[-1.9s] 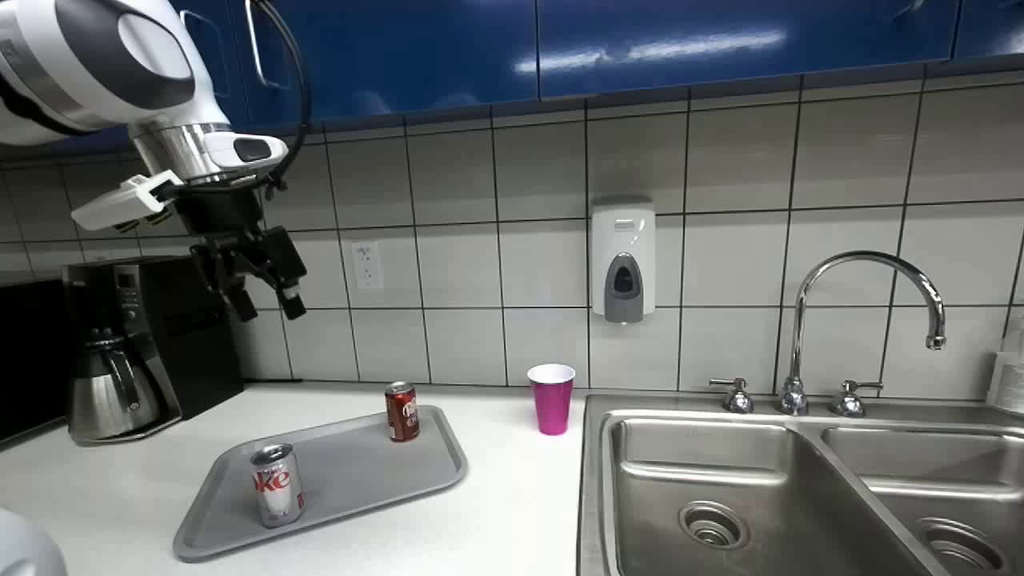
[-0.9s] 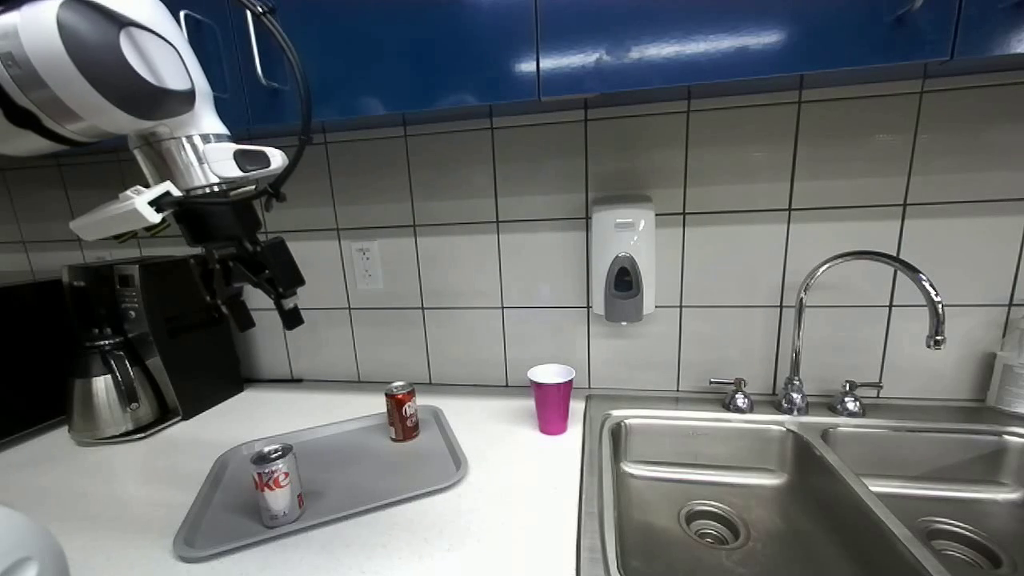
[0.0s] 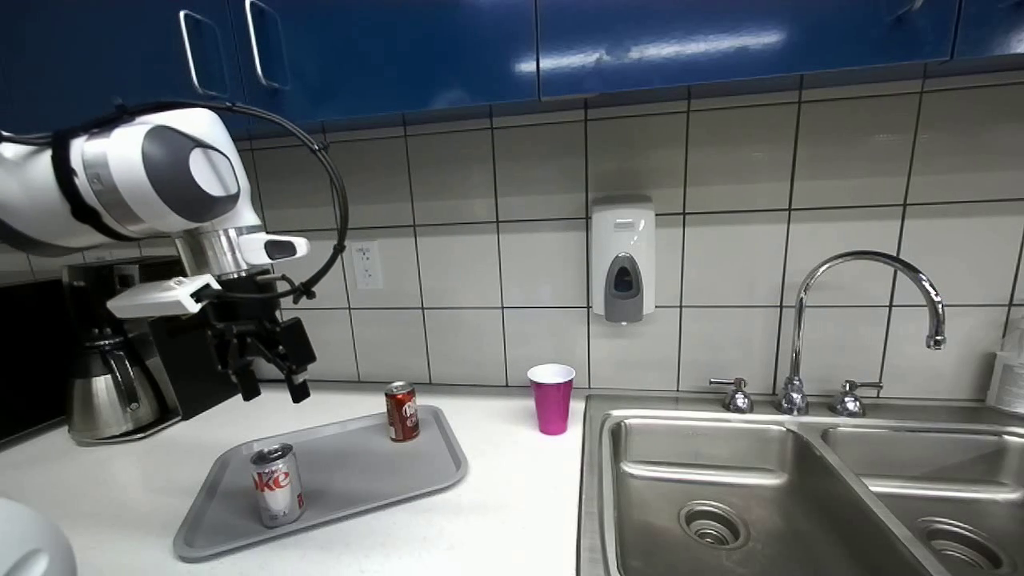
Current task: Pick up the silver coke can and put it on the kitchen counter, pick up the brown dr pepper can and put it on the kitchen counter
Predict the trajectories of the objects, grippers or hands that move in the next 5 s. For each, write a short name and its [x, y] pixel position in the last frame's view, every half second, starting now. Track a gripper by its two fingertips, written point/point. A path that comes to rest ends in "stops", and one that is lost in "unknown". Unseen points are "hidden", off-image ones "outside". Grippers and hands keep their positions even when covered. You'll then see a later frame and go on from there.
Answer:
gripper: [303, 398]/[254, 398] [303, 415]/[253, 415] [292, 430]/[241, 430] [300, 444]/[248, 446] [297, 444]/[246, 444] [304, 447]/[253, 450] [307, 454]/[256, 457] [306, 465]/[254, 466] [308, 470]/[256, 471] [307, 480]/[255, 480] [308, 483]/[256, 483]

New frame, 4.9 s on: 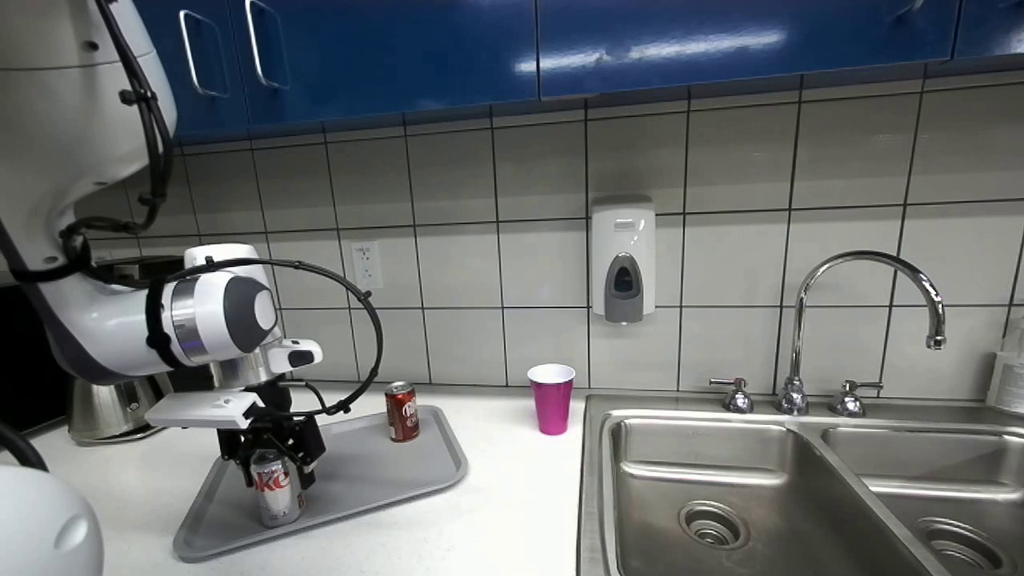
silver diet coke can: [277, 485] [277, 485] [277, 485] [277, 483] [288, 468] [303, 475] [316, 493] [323, 504] [328, 510] [331, 515] [334, 517]
gripper: [308, 484]/[255, 484] [308, 478]/[256, 478] [299, 483]/[258, 483] [297, 482]/[262, 482] [308, 462]/[274, 462] [322, 469]/[288, 468] [334, 493]/[300, 491] [343, 498]/[309, 495] [347, 508]/[314, 504] [351, 512]/[318, 506] [351, 516]/[319, 510]

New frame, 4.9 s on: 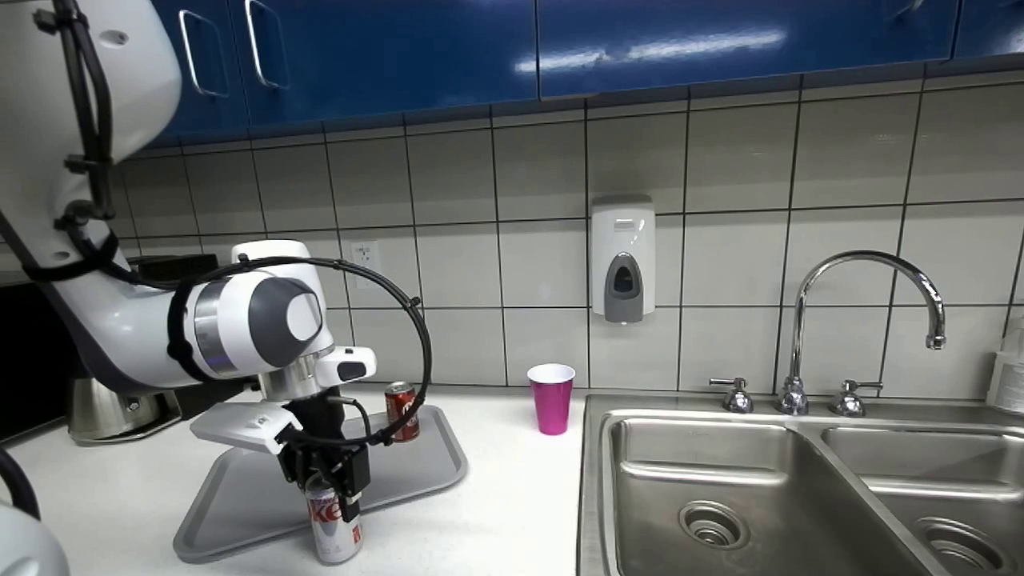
gripper: [351, 516]/[319, 510] [359, 514]/[312, 505] [369, 473]/[320, 465] [381, 456]/[333, 448] [400, 431]/[352, 426] [399, 432]/[351, 427] [401, 432]/[354, 427] [432, 415]/[385, 410] [428, 404]/[383, 399] [418, 399]/[374, 395] [418, 396]/[376, 392]

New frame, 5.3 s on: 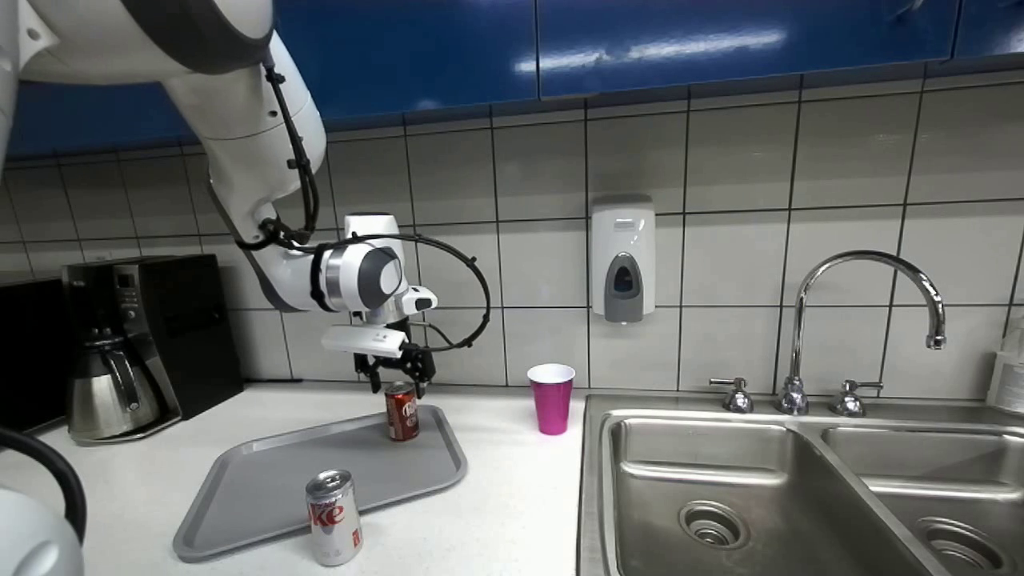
brown dr pepper can: [402, 411] [402, 411] [402, 411] [402, 411] [402, 411] [402, 411] [414, 403] [436, 403] [459, 405] [480, 407] [483, 412]
gripper: [420, 396]/[378, 393] [423, 402]/[382, 398] [420, 404]/[379, 401] [421, 407]/[379, 407] [420, 408]/[383, 409] [416, 410]/[388, 411] [427, 403]/[399, 403] [459, 397]/[432, 398] [480, 400]/[453, 399] [495, 408]/[467, 407] [498, 416]/[470, 415]

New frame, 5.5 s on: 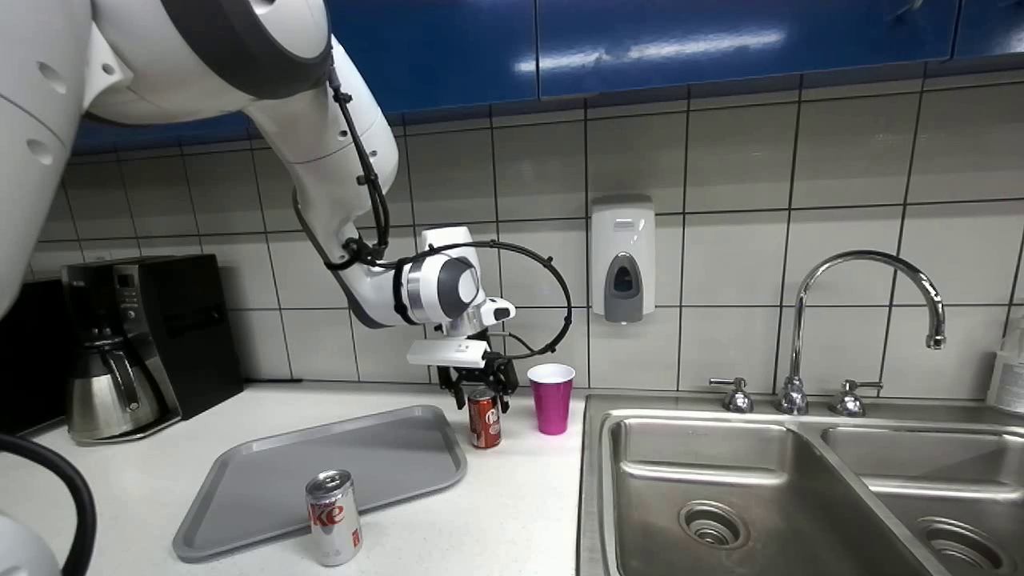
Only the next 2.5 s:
gripper: [504, 411]/[463, 409] [510, 399]/[468, 398] [511, 393]/[469, 392] [505, 391]/[460, 389] [502, 393]/[454, 393] [492, 391]/[441, 392]

